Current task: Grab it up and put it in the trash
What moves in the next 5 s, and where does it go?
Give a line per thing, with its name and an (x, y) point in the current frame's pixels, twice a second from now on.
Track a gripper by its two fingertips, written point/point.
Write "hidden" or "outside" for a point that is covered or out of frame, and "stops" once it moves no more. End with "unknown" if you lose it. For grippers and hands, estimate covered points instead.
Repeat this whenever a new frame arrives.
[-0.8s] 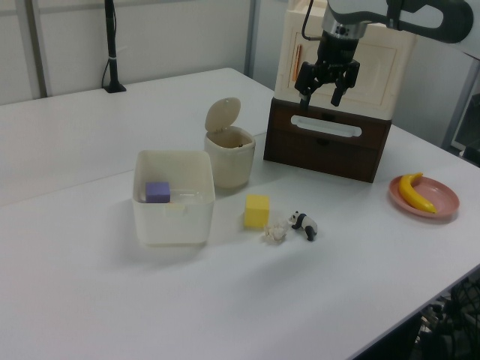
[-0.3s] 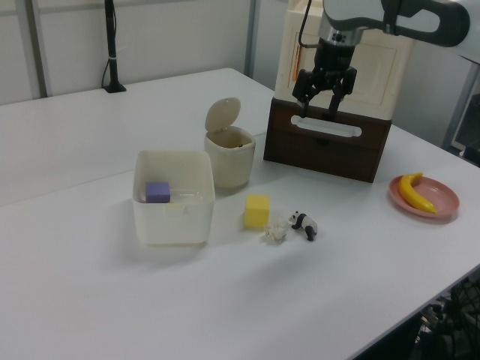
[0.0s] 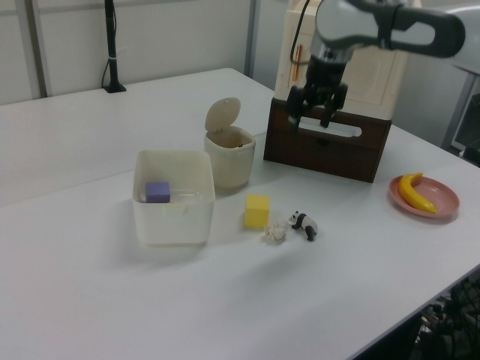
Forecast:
crumpled white paper ball: (275, 231) (275, 231) (275, 231) (276, 230) (276, 229) (272, 229) (267, 224) (261, 213) (257, 175) (254, 135) (242, 132)
gripper: (322, 127)/(293, 131) (306, 177)/(276, 182) (300, 204)/(268, 208) (299, 221)/(267, 225) (292, 226)/(260, 230) (284, 228)/(255, 232) (264, 223)/(262, 223) (261, 217)/(259, 217) (250, 173)/(249, 173) (255, 131)/(253, 131) (239, 124)/(238, 124)

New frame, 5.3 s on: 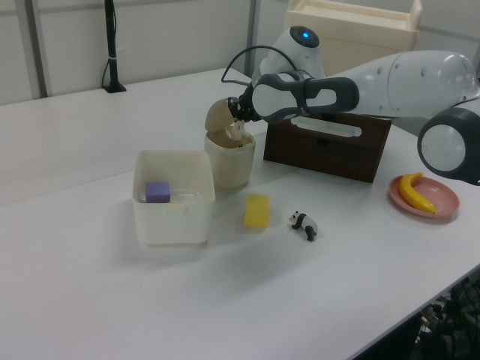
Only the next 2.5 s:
gripper: (238, 125)/(237, 125) (245, 126)/(230, 123) (255, 113)/(226, 106) (290, 112)/(261, 114) (325, 114)/(296, 119) (343, 115)/(314, 119)

